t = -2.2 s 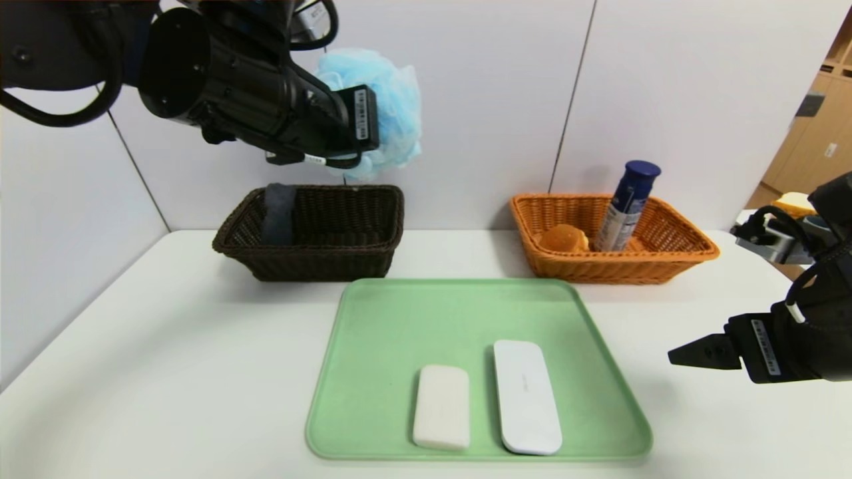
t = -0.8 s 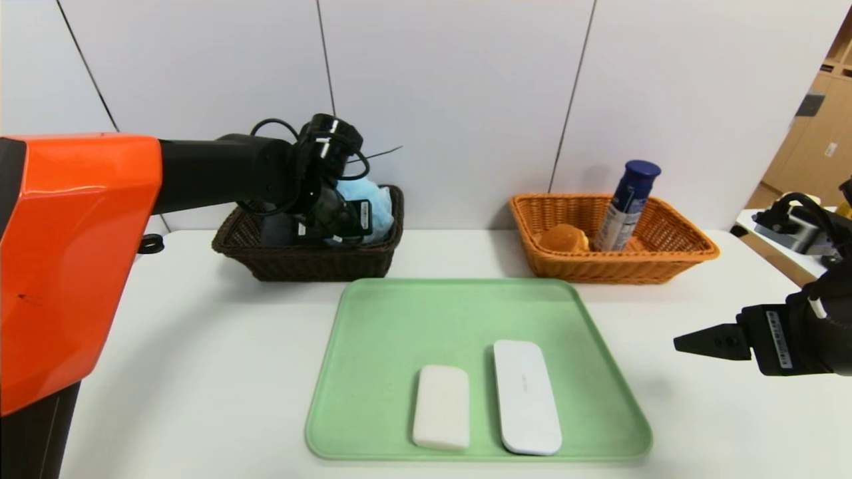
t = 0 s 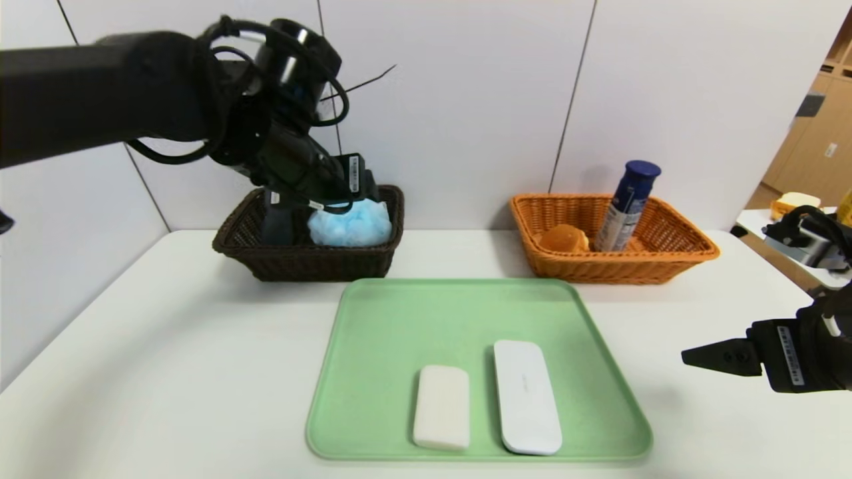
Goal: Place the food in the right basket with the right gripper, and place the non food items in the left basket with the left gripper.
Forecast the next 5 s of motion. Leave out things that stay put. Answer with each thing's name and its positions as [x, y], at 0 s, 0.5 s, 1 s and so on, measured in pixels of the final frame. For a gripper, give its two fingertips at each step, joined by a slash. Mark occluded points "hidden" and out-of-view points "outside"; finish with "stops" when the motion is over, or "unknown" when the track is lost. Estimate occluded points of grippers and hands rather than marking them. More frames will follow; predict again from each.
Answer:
white soap bar: [442, 407] [442, 407] [442, 407] [442, 407] [441, 408] [440, 409] [439, 410] [400, 309] [346, 213] [292, 196] [296, 220]
robot's left gripper: [319, 205]/[374, 198] [339, 298]/[421, 300] [394, 354]/[480, 361] [396, 367]/[477, 380] [406, 380]/[482, 396] [412, 388]/[476, 402] [422, 393]/[465, 402] [414, 322]/[458, 326] [318, 190]/[358, 185] [274, 187]/[307, 181] [283, 209]/[311, 203]
robot's right gripper: [694, 359]/[770, 353] [693, 364]/[770, 358] [671, 319]/[743, 315] [637, 246]/[703, 244] [636, 253]/[702, 251] [637, 253]/[703, 251] [640, 254]/[706, 252] [644, 260]/[712, 257] stops

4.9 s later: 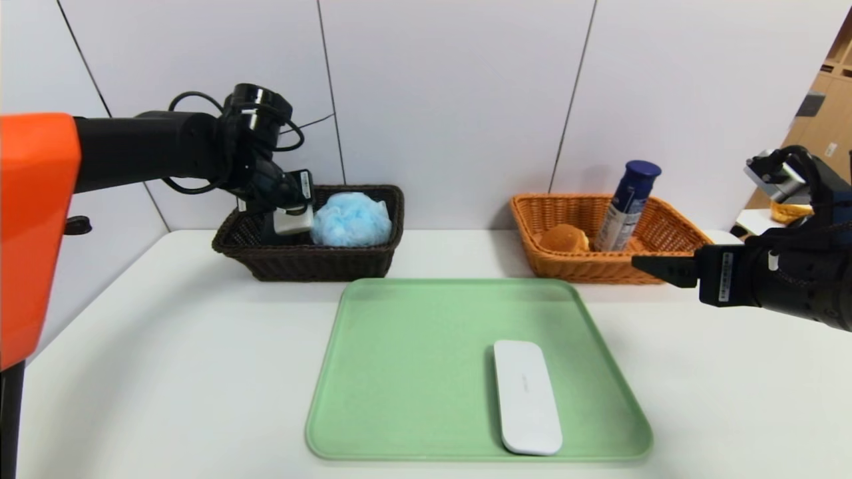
white soap bar: [294, 217] [300, 230] [305, 242] [305, 242] hidden hidden [305, 242] stops
long flat white case: [527, 397] [527, 397] [527, 397] [527, 397] [527, 397] [527, 397] [527, 397] [526, 396] [515, 379] [462, 265] [362, 205]
robot's left gripper: [280, 206]/[309, 200] [282, 216]/[316, 209] [268, 191]/[315, 181] [343, 220]/[413, 211] [447, 330]/[535, 330] [483, 365]/[566, 372] [482, 382]/[558, 393] [490, 380]/[538, 391] [505, 374]/[552, 382] [450, 246]/[497, 245] [315, 161]/[353, 153]
robot's right gripper: [643, 263]/[711, 260] [645, 264]/[712, 261] [648, 268]/[716, 265] [646, 272]/[714, 268] [646, 284]/[715, 279] [652, 302]/[721, 296] [654, 306]/[722, 300] [653, 308]/[721, 302] [652, 313]/[720, 306] [651, 315]/[719, 308] [644, 303]/[710, 297]

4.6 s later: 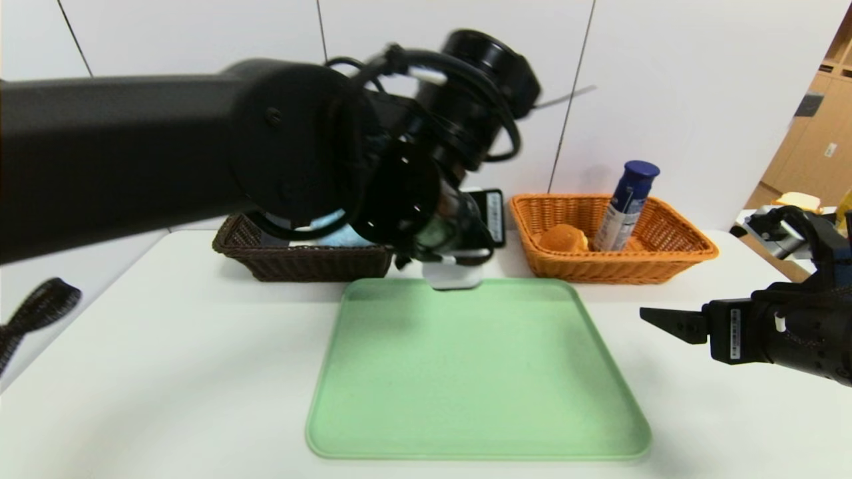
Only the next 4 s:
long flat white case: [451, 242] [340, 195] [301, 190] [298, 205] [297, 217] stops
robot's left gripper: [419, 216]/[464, 211] [303, 162]/[339, 154] [281, 189]/[311, 183] [284, 205]/[316, 200] [274, 198]/[318, 190] [209, 124]/[277, 120] outside/[35, 167] outside outside
robot's right gripper: [650, 314]/[718, 307] [644, 300]/[710, 295] [644, 279]/[710, 278] [643, 272]/[709, 271] [646, 271]/[712, 271] [693, 266]/[768, 263] outside outside outside

